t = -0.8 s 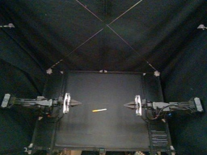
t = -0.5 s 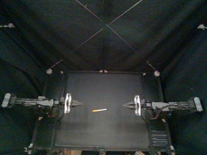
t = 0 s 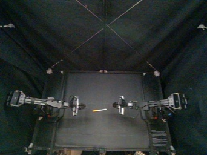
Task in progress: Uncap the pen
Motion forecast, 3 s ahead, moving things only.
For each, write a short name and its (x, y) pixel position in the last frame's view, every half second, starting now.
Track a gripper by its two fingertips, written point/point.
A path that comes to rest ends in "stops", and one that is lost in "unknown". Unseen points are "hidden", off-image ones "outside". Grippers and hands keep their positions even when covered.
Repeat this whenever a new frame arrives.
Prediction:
white pen with orange cap: (99, 110) (99, 110) (99, 110) (99, 109) (98, 108) (97, 108) (96, 107)
left gripper: (86, 105)/(86, 107) (87, 104)/(87, 111) (88, 104)/(88, 111) (88, 104)/(88, 111) (90, 105)/(90, 110) (91, 105)/(91, 110) (92, 105)/(92, 109)
right gripper: (113, 104)/(113, 106) (105, 105)/(106, 112) (105, 107)/(105, 111) (104, 108)/(104, 110) (103, 108)/(103, 109) (102, 107)/(102, 109) (102, 106)/(102, 108)

